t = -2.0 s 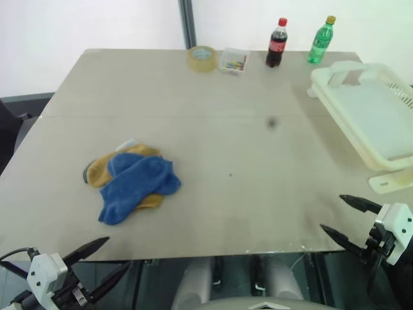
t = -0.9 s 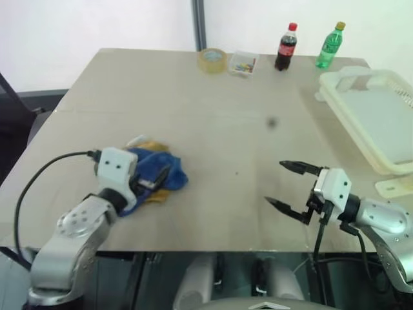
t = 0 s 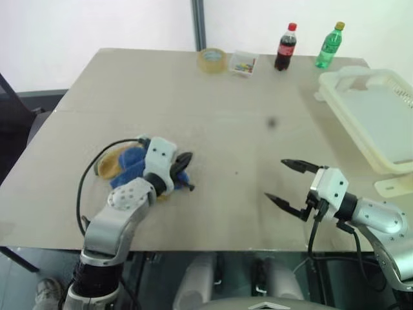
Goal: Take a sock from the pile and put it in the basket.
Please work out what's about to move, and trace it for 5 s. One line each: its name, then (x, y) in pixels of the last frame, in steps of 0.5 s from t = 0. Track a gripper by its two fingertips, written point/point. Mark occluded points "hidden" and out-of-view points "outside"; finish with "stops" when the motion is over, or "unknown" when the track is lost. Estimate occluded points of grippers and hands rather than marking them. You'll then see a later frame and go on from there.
blue sock: (143, 180) (142, 180) (141, 183) (155, 174) (230, 164) (204, 160) (180, 153) (180, 154) (192, 156) (196, 157) (196, 157)
blue sock: (154, 169) (154, 169) (151, 169) (161, 167) (232, 160) (205, 157) (180, 150) (180, 150) (190, 153) (194, 154) (194, 154)
mustard yellow sock: (132, 160) (131, 160) (130, 160) (133, 159) (136, 159) (132, 160) (116, 164) (100, 167) stops
mustard yellow sock: (145, 185) (145, 185) (145, 185) (147, 184) (151, 183) (148, 182) (137, 184) (122, 186) stops
light grey sock: (137, 162) (137, 162) (137, 162) (137, 162) (139, 163) (135, 164) (120, 168) (106, 170) stops
dark grey sock: (132, 164) (132, 164) (132, 164) (134, 164) (136, 163) (133, 165) (117, 169) (101, 171) stops
left gripper: (188, 152)/(193, 153) (171, 161)/(189, 167) (172, 165)/(177, 168) (183, 160)/(187, 161) (247, 149)/(250, 152) (209, 152)/(212, 155) (182, 149)/(185, 153) (180, 149)/(187, 154) (191, 150)/(205, 159) (191, 148)/(204, 155) (193, 149)/(198, 152)
right gripper: (281, 161)/(264, 192) (285, 158)/(267, 189) (280, 156)/(263, 187) (280, 155)/(263, 187) (290, 158)/(270, 185) (292, 160)/(271, 187) (284, 157)/(265, 185) (280, 156)/(261, 183) stops

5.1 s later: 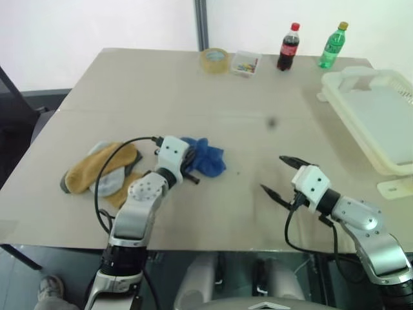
blue sock: (196, 157) (194, 158) (193, 159) (212, 168) (239, 175) (255, 173) (233, 152) (212, 131) (224, 147) (248, 170) (272, 194)
left gripper: (193, 149)/(196, 152) (201, 150)/(203, 153) (213, 153)/(215, 156) (235, 160)/(236, 163) (251, 156)/(257, 163) (251, 143)/(263, 155) (229, 132)/(236, 140) (207, 120)/(210, 124) (213, 135)/(217, 140) (229, 157)/(233, 164) (245, 179)/(249, 189)
right gripper: (279, 157)/(260, 184) (279, 156)/(260, 183) (279, 155)/(261, 182) (286, 159)/(267, 185) (294, 162)/(274, 188) (299, 162)/(279, 189) (294, 161)/(275, 189) (289, 160)/(271, 188) (294, 165)/(275, 191) (299, 172)/(281, 195) (304, 178)/(286, 200)

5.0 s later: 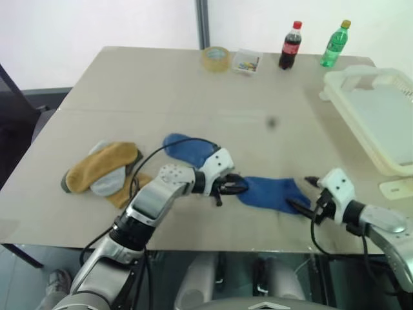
blue sock: (192, 151) (190, 152) (188, 153) (190, 152) (215, 144) (238, 139) (252, 139) (263, 145) (265, 169) (270, 182) (270, 185)
left gripper: (245, 179)/(249, 189) (228, 168)/(233, 173) (205, 150)/(215, 158) (206, 149)/(212, 154) (231, 143)/(234, 146) (244, 134)/(246, 136) (239, 127)/(240, 129) (234, 127)/(236, 129) (233, 154)/(234, 157) (232, 170)/(235, 173) (221, 173)/(233, 182)
right gripper: (304, 178)/(286, 200) (294, 171)/(282, 186) (288, 157)/(278, 172) (283, 149)/(269, 174) (292, 145)/(274, 172) (294, 143)/(279, 162) (288, 143)/(281, 153) (284, 146)/(282, 150) (289, 167)/(288, 170) (296, 180)/(293, 183) (300, 181)/(294, 188)

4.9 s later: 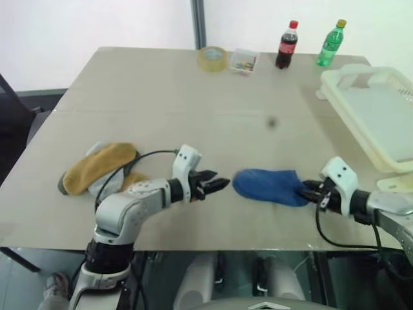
blue sock: (270, 188) (271, 187) (270, 187) (273, 188) (280, 188) (287, 188) (289, 189) (290, 191) (289, 191) (298, 172) (373, 91)
blue sock: (270, 185) (270, 184) (270, 185) (272, 185) (279, 184) (285, 185) (288, 187) (290, 189) (289, 190) (298, 171) (373, 90)
left gripper: (218, 172)/(231, 180) (232, 178)/(243, 188) (232, 179)/(242, 189) (242, 181)/(250, 192) (265, 182)/(270, 196) (283, 181)/(291, 198) (294, 184)/(300, 201) (288, 184)/(293, 205) (264, 169)/(267, 190) (264, 158)/(270, 178) (283, 119)/(296, 136)
right gripper: (302, 182)/(295, 191) (290, 176)/(288, 180) (303, 168)/(297, 177) (277, 179)/(275, 182) (279, 187)/(278, 190) (287, 191)/(285, 195) (296, 181)/(288, 189) (303, 161)/(289, 177) (298, 177)/(289, 190) (301, 165)/(298, 169) (378, 84)/(375, 87)

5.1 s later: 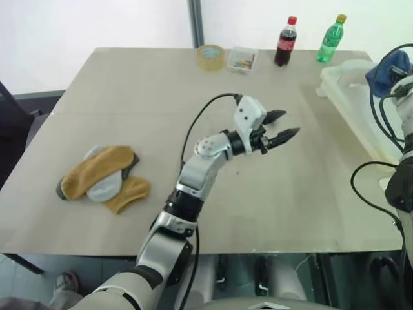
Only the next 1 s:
blue sock: (388, 74) (379, 95) (374, 102)
blue sock: (388, 74) (379, 94) (374, 101)
left gripper: (286, 112)/(301, 128) (272, 117)/(285, 132) (258, 124)/(270, 138)
right gripper: (394, 67)/(390, 71) (387, 80)/(366, 87) (383, 81)/(347, 90)

